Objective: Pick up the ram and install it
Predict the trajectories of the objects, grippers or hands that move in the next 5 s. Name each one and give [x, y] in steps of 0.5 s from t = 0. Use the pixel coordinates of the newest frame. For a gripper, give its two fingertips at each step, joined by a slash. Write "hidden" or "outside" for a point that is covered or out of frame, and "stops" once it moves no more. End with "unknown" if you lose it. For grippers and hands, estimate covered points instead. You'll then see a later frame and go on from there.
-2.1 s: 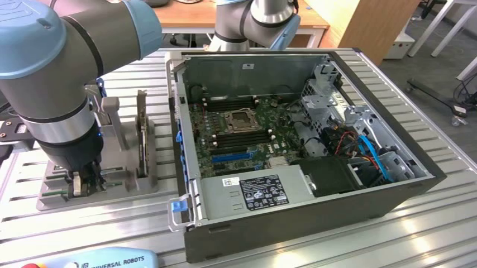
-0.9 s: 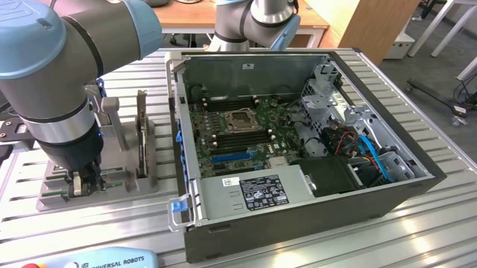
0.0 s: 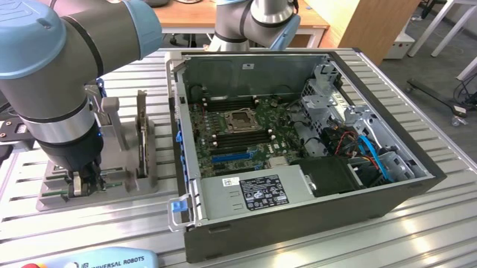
green RAM stick: [83, 191] [83, 191] [82, 189] [80, 185] [77, 182] [73, 177] [69, 171] [64, 165] [60, 159] [55, 152] [50, 145]
gripper: [97, 187]/[97, 188] [97, 187]/[97, 188] [96, 185]/[95, 186] [94, 182]/[94, 183] [92, 178]/[92, 179] [89, 173]/[89, 174] [85, 167]/[85, 168] [81, 160]/[81, 161] [78, 154]/[78, 155] [74, 148]/[74, 149] [70, 141]/[70, 141]

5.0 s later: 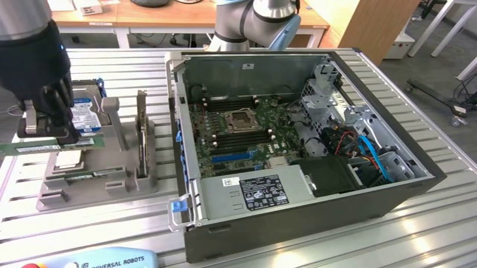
green RAM stick: [50, 145] [45, 138] [40, 131] [35, 124] [31, 118] [29, 114] [29, 114] [33, 113] [41, 113] [55, 112] [68, 111]
gripper: [70, 141]/[70, 141] [66, 132]/[65, 133] [61, 124]/[61, 125] [57, 117]/[57, 118] [54, 111]/[53, 112] [51, 107]/[51, 108] [51, 107]/[51, 108] [54, 107]/[54, 108] [63, 107]/[63, 108] [76, 106]/[76, 107] [88, 105]/[88, 106]

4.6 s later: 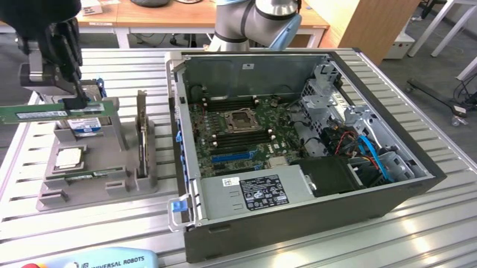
green RAM stick: [57, 112] [70, 111] [83, 110] [96, 109] [109, 108] [122, 108] [136, 107] [150, 106] [163, 105] [175, 104] [186, 103]
gripper: [78, 106]/[78, 107] [91, 105]/[91, 106] [104, 104]/[104, 105] [118, 103]/[118, 104] [131, 103]/[131, 103] [143, 102]/[143, 103] [157, 101]/[157, 102] [171, 100]/[171, 101] [183, 99]/[183, 100] [195, 99]/[195, 99] [207, 98]/[207, 99]

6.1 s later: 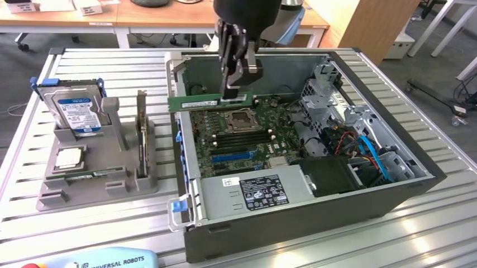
green RAM stick: [210, 102] [220, 101] [229, 101] [238, 100] [246, 100] [254, 99] [261, 99] [268, 98] [265, 93] [263, 89] [261, 84]
gripper: [228, 96]/[228, 97] [237, 96]/[237, 97] [245, 95]/[245, 96] [254, 95]/[254, 95] [263, 94]/[264, 95] [272, 94]/[273, 94] [278, 93]/[279, 94] [285, 93]/[285, 94] [283, 88]/[283, 88] [280, 83]/[280, 84] [277, 78]/[277, 79]

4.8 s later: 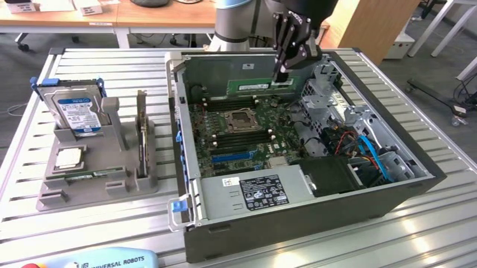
green RAM stick: [262, 86] [259, 81] [257, 78] [256, 76] [256, 75] [256, 75] [255, 76] [255, 78] [254, 79] [253, 82] [252, 84]
gripper: [278, 80]/[278, 81] [275, 76]/[276, 77] [274, 73]/[274, 74] [273, 71]/[273, 72] [272, 70]/[272, 71] [271, 70]/[271, 71] [271, 71]/[271, 72] [270, 73]/[270, 73] [269, 74]/[270, 75] [269, 77]/[269, 77] [268, 79]/[268, 80]

